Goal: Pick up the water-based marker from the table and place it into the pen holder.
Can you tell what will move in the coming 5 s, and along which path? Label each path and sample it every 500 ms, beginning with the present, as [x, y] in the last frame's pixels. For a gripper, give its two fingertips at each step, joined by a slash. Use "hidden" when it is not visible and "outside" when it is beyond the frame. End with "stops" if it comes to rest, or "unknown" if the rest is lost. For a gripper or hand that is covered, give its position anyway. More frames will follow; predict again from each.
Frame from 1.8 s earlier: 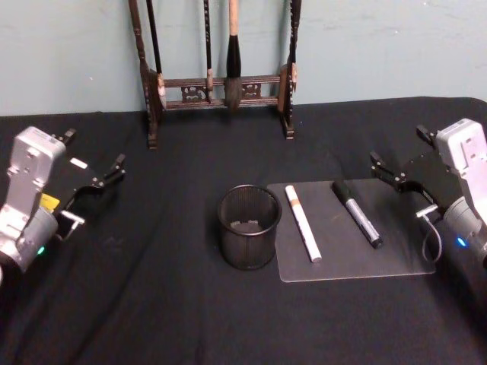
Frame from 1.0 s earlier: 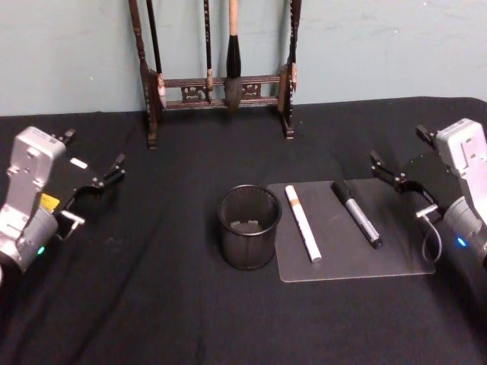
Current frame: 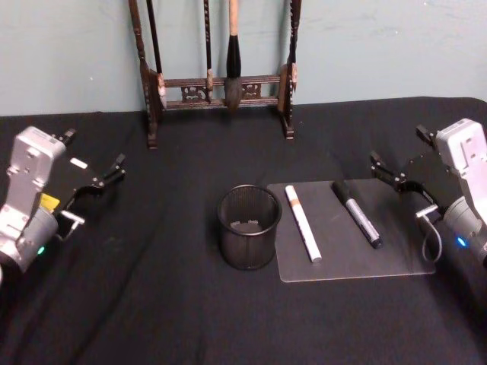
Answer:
robot's right gripper: [376, 159]/[420, 134] [362, 171]/[403, 148] [343, 184]/[380, 162] [334, 197]/[369, 175] [331, 207]/[366, 186] [331, 208]/[366, 188] [330, 210]/[365, 190] [329, 213]/[364, 193] [330, 212]/[363, 193] [336, 207]/[355, 197] [342, 205]/[351, 200]

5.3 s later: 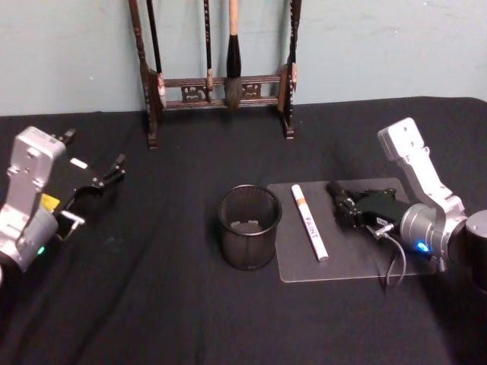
black-capped marker: [355, 211] [351, 164] [312, 150] [263, 145] [248, 161] [238, 173] [237, 180] [238, 202] [242, 215] [246, 213] [250, 211]
robot's right gripper: [342, 204]/[351, 199] [339, 154]/[349, 148] [300, 120]/[310, 113] [248, 135]/[257, 127] [228, 153]/[237, 145] [223, 163]/[232, 156] [222, 169]/[231, 162] [222, 172]/[231, 165] [213, 176]/[237, 157] [211, 178]/[247, 149] [253, 151]/[292, 125]

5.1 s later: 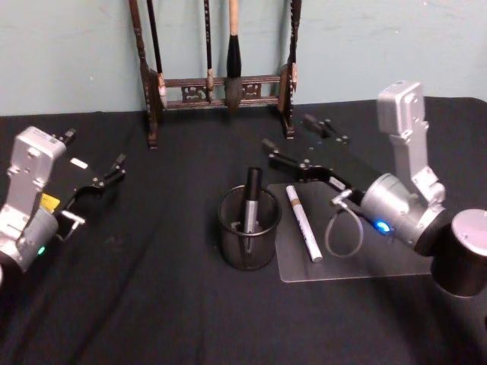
white paint marker: [303, 224] [303, 224] [303, 224] [303, 224] [303, 224] [303, 224] [303, 224] [303, 224] [306, 222] [308, 220] [309, 203]
robot's right gripper: [267, 148]/[307, 124] [298, 179]/[336, 156] [291, 207]/[327, 185] [282, 214]/[317, 192] [280, 218]/[315, 196] [280, 221]/[315, 199] [280, 221]/[315, 199] [285, 217]/[308, 202] [294, 212]/[302, 207] [295, 212]/[301, 208] [296, 196]/[303, 192]

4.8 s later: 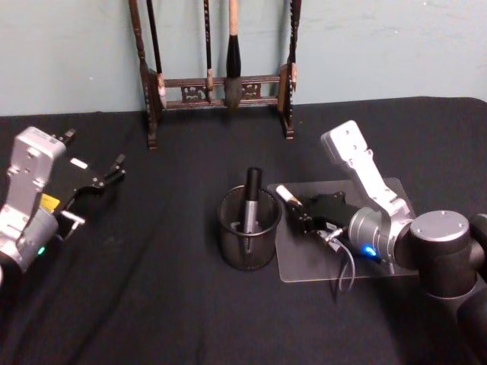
white paint marker: [308, 218] [311, 179] [294, 148] [278, 143] [263, 155] [249, 167] [246, 172] [241, 177] [240, 186] [241, 206] [242, 214]
robot's right gripper: [295, 208]/[301, 204] [299, 166]/[306, 163] [290, 131]/[297, 127] [255, 115]/[263, 111] [242, 138]/[249, 134] [239, 152]/[246, 148] [235, 158]/[242, 154] [230, 162]/[238, 158] [228, 165]/[235, 160] [219, 168]/[242, 153] [222, 158]/[262, 133]

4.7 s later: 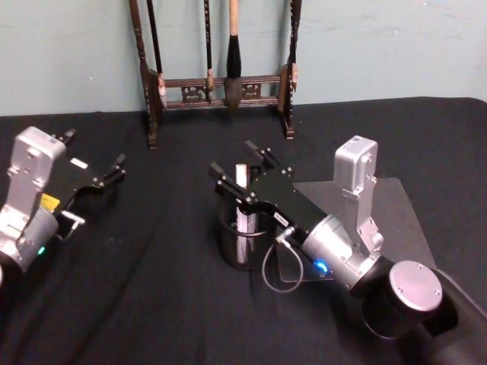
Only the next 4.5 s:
robot's right gripper: [215, 171]/[246, 151] [249, 131]/[291, 109] [328, 129]/[374, 111] [346, 165]/[389, 146] stops

